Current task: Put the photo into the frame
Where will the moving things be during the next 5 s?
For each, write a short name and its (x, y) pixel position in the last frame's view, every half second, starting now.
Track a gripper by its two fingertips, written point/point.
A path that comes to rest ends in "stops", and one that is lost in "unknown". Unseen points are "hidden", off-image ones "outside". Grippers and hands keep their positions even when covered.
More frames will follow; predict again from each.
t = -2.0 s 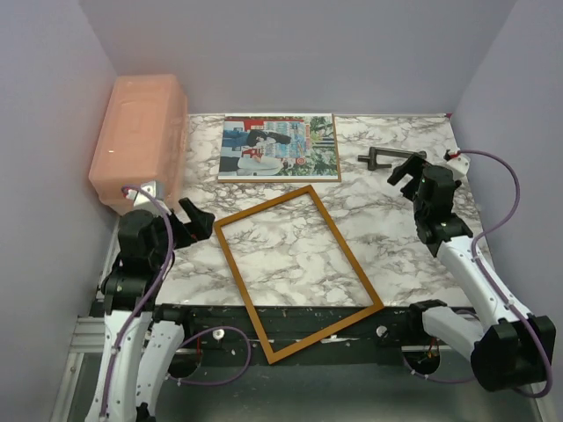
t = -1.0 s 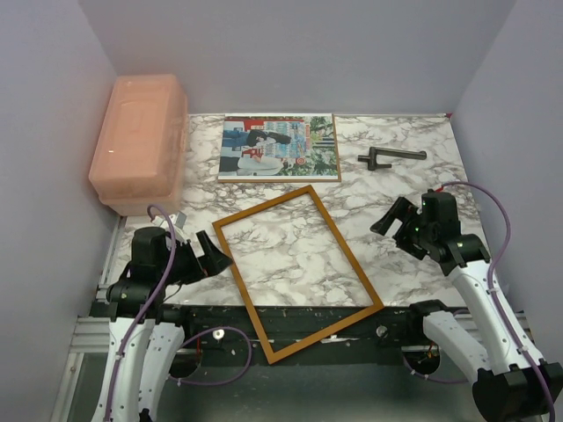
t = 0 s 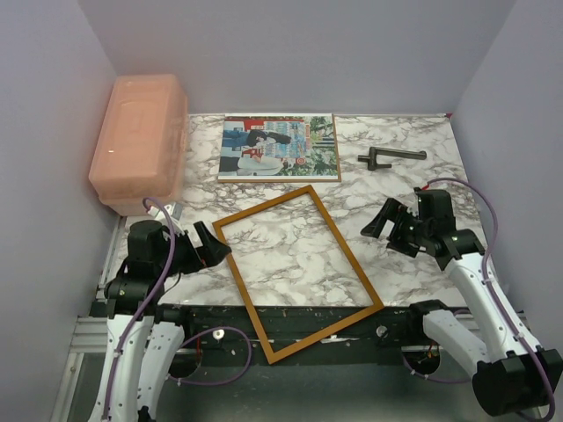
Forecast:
wooden picture frame: (295, 266) (295, 266) (295, 266) (295, 266) (295, 266) (298, 264) (317, 262) (325, 258) (325, 258) (323, 258) (308, 241)
robot's left gripper: (203, 255)/(229, 248) (208, 241)/(233, 234) (194, 239)/(224, 233) (188, 224)/(217, 226) (191, 224)/(216, 229) (193, 226)/(217, 231) (196, 228)/(220, 231) (200, 231)/(222, 232) (201, 236)/(223, 235) (188, 239)/(213, 236) (187, 245)/(213, 236)
robot's right gripper: (364, 231)/(388, 244) (358, 231)/(381, 243) (329, 225)/(354, 230) (267, 259)/(295, 252) (230, 295)/(252, 284) (247, 292)/(250, 291) (267, 289)/(272, 287) (271, 282)/(287, 276) (271, 284)/(285, 279) (273, 281)/(278, 279) (255, 252)/(262, 251)

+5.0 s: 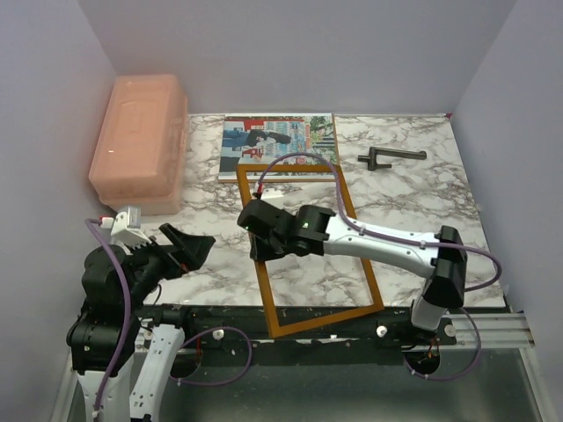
wooden picture frame: (308, 241) (304, 226) (297, 223) (295, 222) (282, 215) (257, 210) (246, 216) (234, 222) (233, 225) (239, 223) (244, 222)
robot's left gripper: (187, 245)/(213, 236) (221, 243)/(237, 237) (242, 244)/(249, 243) (265, 256)/(269, 255) (263, 247)/(265, 247) (242, 233)/(246, 233) (237, 239)/(242, 238) (241, 242)/(246, 241) (248, 247)/(252, 246) (240, 245)/(260, 243) (229, 236)/(250, 238)
robot's right gripper: (255, 252)/(262, 251) (259, 222)/(265, 223) (257, 214)/(262, 216) (255, 211)/(260, 213) (249, 202)/(271, 210) (260, 195)/(285, 204) (263, 197)/(286, 210) (251, 201)/(269, 215) (248, 206)/(256, 212) (253, 210)/(259, 215) (268, 214)/(275, 218)

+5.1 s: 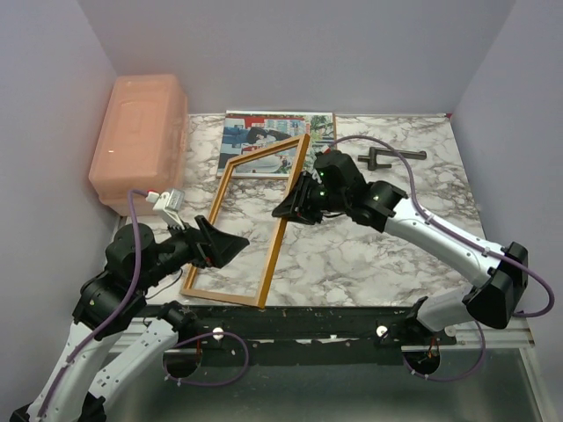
wooden picture frame: (245, 222) (265, 213) (282, 220) (296, 235) (298, 239) (304, 243) (307, 244) stops
robot's left gripper: (225, 237)/(248, 239) (215, 242)/(241, 247) (214, 242)/(240, 248) (216, 243)/(242, 248) (218, 245)/(244, 250) (225, 258)/(253, 255) (229, 271)/(257, 264) (245, 271)/(264, 266) (251, 276)/(270, 271) (237, 262)/(265, 256) (234, 236)/(262, 234)
robot's right gripper: (275, 212)/(282, 215) (297, 195)/(304, 197) (320, 201)/(326, 203) (333, 217)/(339, 219) (344, 224)/(351, 226) (359, 239)/(365, 240) (358, 242)/(363, 242) (352, 241)/(364, 243) (351, 243)/(369, 245) (351, 236)/(377, 241) (347, 215)/(376, 221)

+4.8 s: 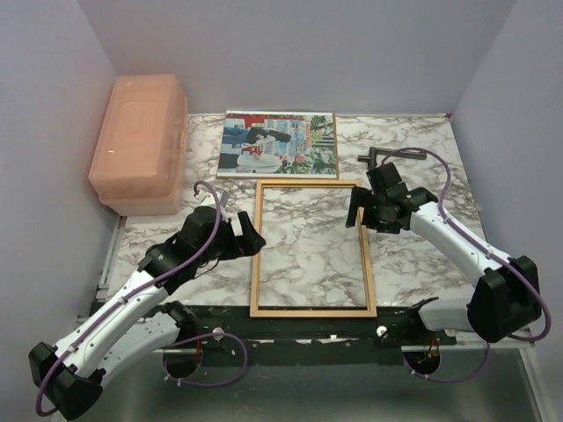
robot's left gripper: (235, 244)/(263, 241) (232, 220)/(261, 216) (231, 195)/(259, 186) (225, 184)/(251, 174) (212, 177)/(235, 168) (208, 171)/(234, 161) (213, 184)/(238, 174) (210, 186)/(236, 176) (209, 196)/(236, 187) (207, 199)/(234, 190) (207, 202)/(234, 194)
robot's right gripper: (349, 223)/(378, 229) (337, 207)/(366, 213) (331, 178)/(357, 188) (326, 158)/(349, 168) (325, 165)/(342, 174) (329, 168)/(335, 172) (329, 164)/(330, 164) (321, 170)/(329, 176) (311, 173)/(325, 179) (304, 180)/(319, 185) (301, 172)/(321, 182)

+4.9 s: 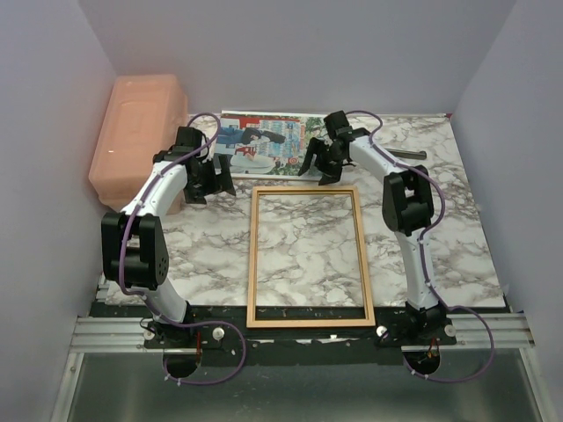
colourful photo on backing board: (272, 145) (273, 145) (273, 144) (273, 144) (271, 145) (263, 146) (258, 145) stops
robot's left gripper: (207, 201)/(234, 193) (207, 206)/(234, 198) (207, 204)/(234, 196) (210, 171)/(237, 162) (209, 173)/(236, 165) (213, 178)/(241, 170) (210, 183)/(239, 176) (206, 189)/(236, 182) (194, 195)/(225, 190) (193, 197)/(225, 192) (195, 204)/(226, 199)
robot's right gripper: (300, 174)/(319, 183) (317, 152)/(336, 164) (318, 157)/(335, 168) (318, 160)/(336, 171) (317, 168)/(336, 177) (301, 174)/(319, 186) (298, 163)/(315, 177) (303, 152)/(318, 167) (274, 139)/(288, 146) (273, 170)/(273, 170) (303, 162)/(304, 162)

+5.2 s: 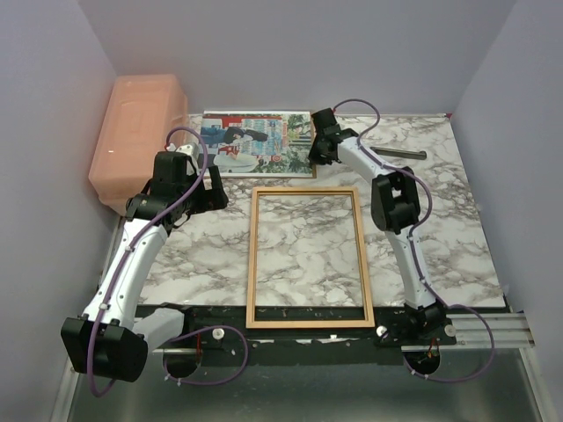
colourful photo on backing board: (257, 144) (265, 148) (281, 151) (289, 153) stops
robot's left gripper: (195, 204)/(226, 199) (197, 206)/(227, 201) (198, 208)/(229, 203) (209, 207)/(238, 200) (224, 185)/(250, 176) (224, 182)/(249, 172) (222, 174)/(245, 162) (222, 187)/(245, 174) (217, 157)/(242, 147) (195, 153)/(224, 148) (181, 162)/(213, 156)
robot's right gripper: (313, 165)/(313, 165) (327, 169)/(327, 169) (347, 170)/(347, 170) (352, 171)/(358, 173) (347, 173)/(357, 177) (346, 172)/(355, 176) (342, 166)/(356, 173) (336, 165)/(354, 173) (275, 159)/(293, 162) (233, 180)/(252, 174) (224, 199)/(245, 183)

